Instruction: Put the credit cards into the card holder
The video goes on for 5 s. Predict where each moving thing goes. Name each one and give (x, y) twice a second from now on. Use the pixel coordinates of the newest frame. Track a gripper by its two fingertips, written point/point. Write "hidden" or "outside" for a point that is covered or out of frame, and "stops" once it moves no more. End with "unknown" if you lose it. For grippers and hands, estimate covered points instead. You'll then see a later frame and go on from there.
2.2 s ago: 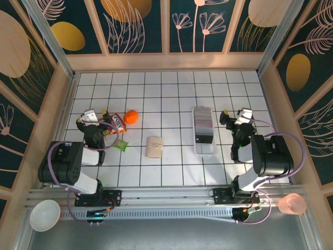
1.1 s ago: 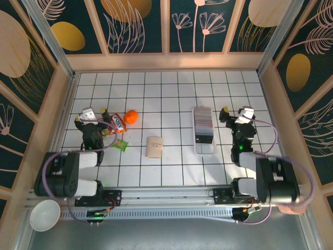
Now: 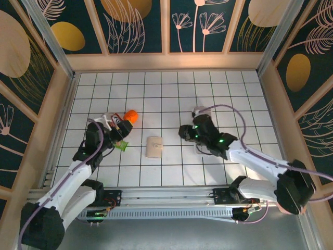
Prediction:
beige card holder: (155, 147) (155, 147) (155, 147) (155, 147) (156, 147) (157, 144) (158, 118) (162, 109) (163, 110) stops
robot's left gripper: (123, 128)/(130, 123) (139, 144)/(146, 141) (141, 148)/(147, 146) (142, 151)/(149, 149) (147, 152)/(152, 150) (153, 147)/(153, 147) (154, 120)/(154, 120) (156, 112)/(156, 112) (159, 114)/(159, 114) stops
robot's right gripper: (181, 129)/(186, 130) (165, 138)/(165, 138) (160, 138)/(160, 138) (162, 142)/(162, 142) (163, 142)/(163, 142) (164, 142)/(164, 142) (172, 110)/(177, 111) (164, 114)/(172, 114) stops

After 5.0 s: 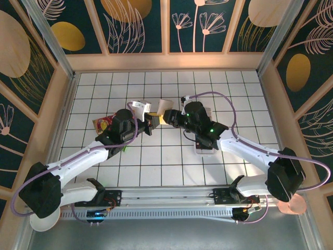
beige card holder: (164, 112) (164, 115) (164, 118) (164, 120) (163, 123) (162, 125) (160, 127) (159, 134) (159, 143) stops
robot's left gripper: (160, 116)/(160, 116) (158, 116)/(158, 116) (158, 116)/(159, 116) (159, 123)/(159, 123) (158, 123)/(158, 124) (159, 127)/(159, 127) (156, 130)/(156, 130) (153, 137)/(154, 136) (142, 145)/(153, 141) (146, 136)/(159, 135) (149, 138)/(150, 138)
robot's right gripper: (165, 114)/(172, 115) (168, 115)/(172, 115) (171, 117)/(176, 118) (174, 118)/(178, 119) (172, 123)/(177, 124) (173, 124)/(176, 125) (169, 128)/(172, 128) (171, 133)/(171, 133) (170, 143)/(170, 143) stops

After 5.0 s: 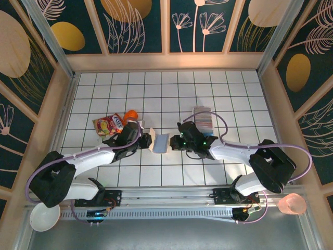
beige card holder: (159, 142) (160, 145) (162, 146) (162, 147) stops
robot's left gripper: (150, 139)/(150, 138) (146, 148)/(149, 147) (146, 149)/(147, 148) (147, 149)/(147, 149) stops
robot's right gripper: (172, 142)/(172, 142) (180, 141)/(180, 141) (180, 141)/(185, 141) (170, 140)/(175, 139) (167, 149)/(172, 149) (164, 151)/(171, 150) (157, 150)/(164, 149) (156, 149)/(164, 149) (165, 149)/(170, 149) (166, 152)/(172, 151) (158, 152)/(165, 152)

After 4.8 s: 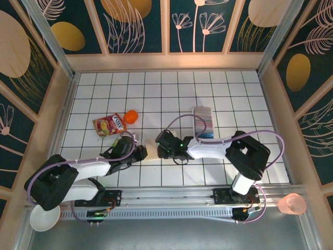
robot's left gripper: (146, 152)/(146, 152) (146, 152)/(146, 152) (146, 152)/(146, 152) (143, 152)/(146, 151) (132, 148)/(136, 146) (120, 146)/(125, 142) (129, 144)/(136, 141) (134, 142)/(140, 140) stops
robot's right gripper: (161, 152)/(168, 151) (155, 152)/(161, 152) (149, 152)/(155, 152) (145, 149)/(151, 150) (142, 149)/(148, 150) (129, 138)/(134, 138) (171, 99)/(180, 97) (195, 139)/(198, 118) (203, 145)/(200, 126) (204, 146)/(199, 128) (203, 148)/(198, 131)

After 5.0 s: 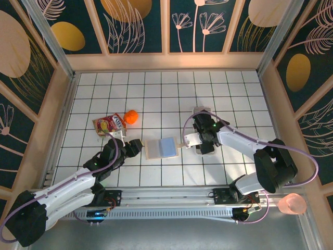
robot's right gripper: (203, 148)/(198, 131) (203, 145)/(197, 128) (203, 141)/(197, 125) (204, 141)/(199, 124) (202, 139)/(198, 125) (202, 138)/(199, 128) (202, 137)/(201, 131) (202, 135)/(201, 131) (203, 134)/(202, 130) (202, 134)/(202, 132) (202, 140)/(202, 140)

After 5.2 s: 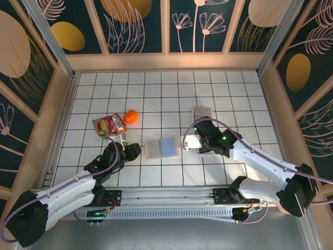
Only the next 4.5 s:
black credit card: hidden (189, 130) (174, 140) (167, 141) (164, 147) (162, 147) stops
robot's left gripper: (134, 147)/(139, 146) (137, 146)/(141, 144) (146, 146)/(146, 146) (149, 148)/(149, 148) (147, 150)/(147, 150) stops
robot's right gripper: (198, 138)/(198, 138) (188, 124)/(188, 124) (177, 137)/(177, 137) (170, 138)/(170, 138) (167, 144)/(167, 144) (165, 142)/(165, 142) (165, 143)/(165, 143) stops

